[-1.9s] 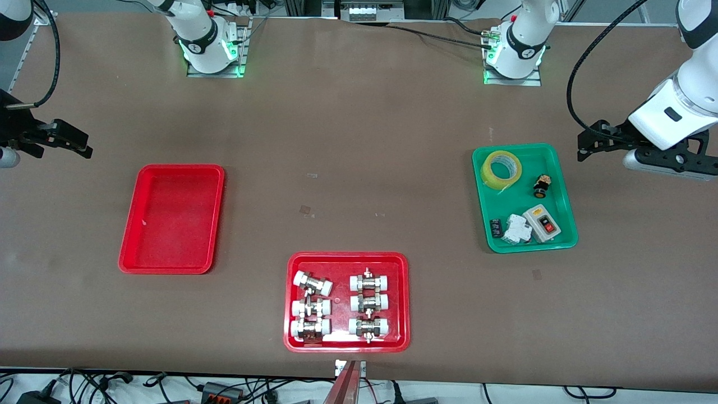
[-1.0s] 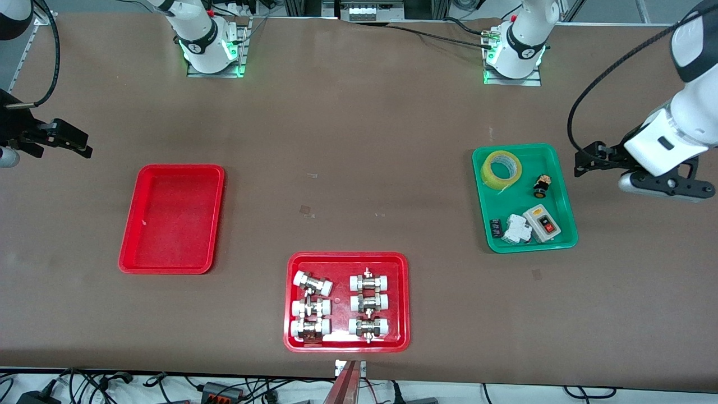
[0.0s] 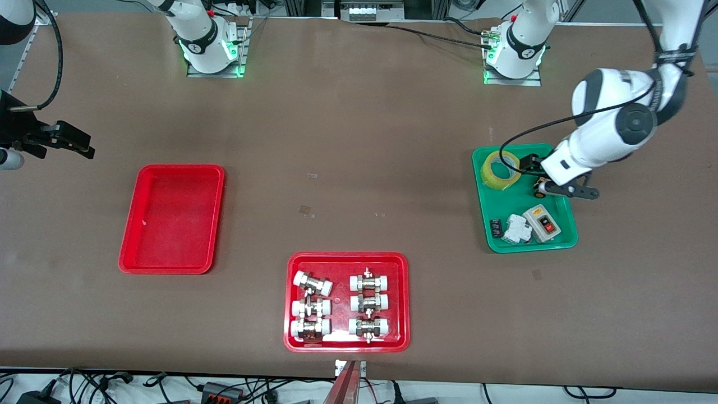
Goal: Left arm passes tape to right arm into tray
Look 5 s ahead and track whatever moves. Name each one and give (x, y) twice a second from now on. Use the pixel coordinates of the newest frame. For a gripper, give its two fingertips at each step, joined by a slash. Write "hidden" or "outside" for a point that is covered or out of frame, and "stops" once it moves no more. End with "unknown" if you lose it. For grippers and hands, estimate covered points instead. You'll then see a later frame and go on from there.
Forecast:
yellow tape roll: (501, 169) (501, 169) (501, 169) (505, 172) (504, 170) (481, 172) (411, 188) (366, 201) (322, 214) (318, 220) (315, 219)
robot's left gripper: (522, 172)/(554, 177) (508, 169)/(536, 174) (510, 171)/(526, 174) (515, 173)/(521, 174) (522, 170)/(529, 171) (507, 175)/(515, 177) (427, 189)/(434, 190) (376, 201)/(383, 201) (334, 207)/(340, 205) (329, 212)/(334, 209) (325, 210)/(330, 207)
robot's right gripper: (46, 154)/(91, 155) (46, 154)/(90, 155) (45, 154)/(90, 155) (45, 154)/(89, 155) (45, 155)/(89, 155) (46, 154)/(90, 155) (74, 164)/(115, 163) (138, 177)/(170, 169) (223, 200)/(243, 188) (261, 221)/(275, 209) (281, 225)/(295, 213)

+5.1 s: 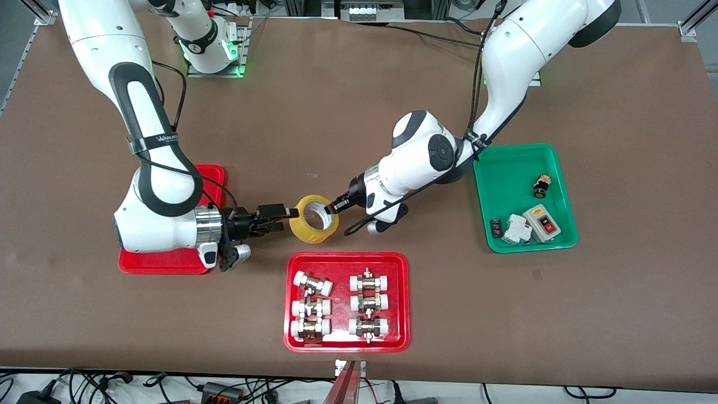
yellow tape roll: (314, 219) (314, 220) (315, 220) (315, 221) (315, 221) (316, 222) (313, 223) (260, 231) (192, 228) (184, 220) (181, 217)
robot's left gripper: (325, 211)/(330, 207) (325, 211)/(330, 208) (325, 211)/(330, 208) (326, 212)/(331, 209) (326, 212)/(331, 209) (332, 226)/(344, 218) (366, 232)/(394, 220) (466, 215)/(496, 201) (541, 204)/(583, 199) (579, 212)/(625, 208) (588, 184)/(629, 178)
robot's right gripper: (283, 225)/(298, 213) (287, 225)/(301, 212) (288, 226)/(302, 212) (295, 224)/(304, 216) (296, 224)/(304, 216) (297, 224)/(305, 216) (296, 225)/(304, 217) (238, 235)/(246, 230) (157, 221)/(162, 219) (160, 216)/(164, 214) (165, 218)/(169, 216)

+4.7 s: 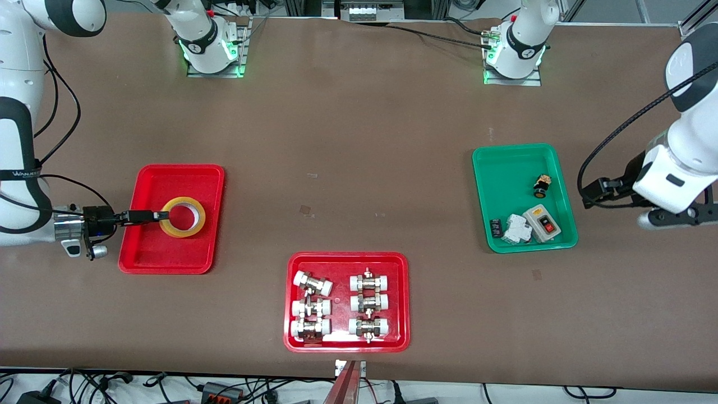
robot's left gripper: (586, 205)/(630, 200) (584, 181)/(625, 175) (581, 179)/(623, 174) (573, 171)/(615, 167) stops
robot's right gripper: (164, 217)/(168, 215) (164, 218)/(169, 216) (155, 218)/(165, 213) (154, 222)/(165, 215) (146, 228)/(165, 217) (86, 221)/(120, 209) (73, 187)/(113, 185) (37, 180)/(83, 178) (21, 187)/(70, 187) (26, 174)/(73, 174) (39, 149)/(85, 149)

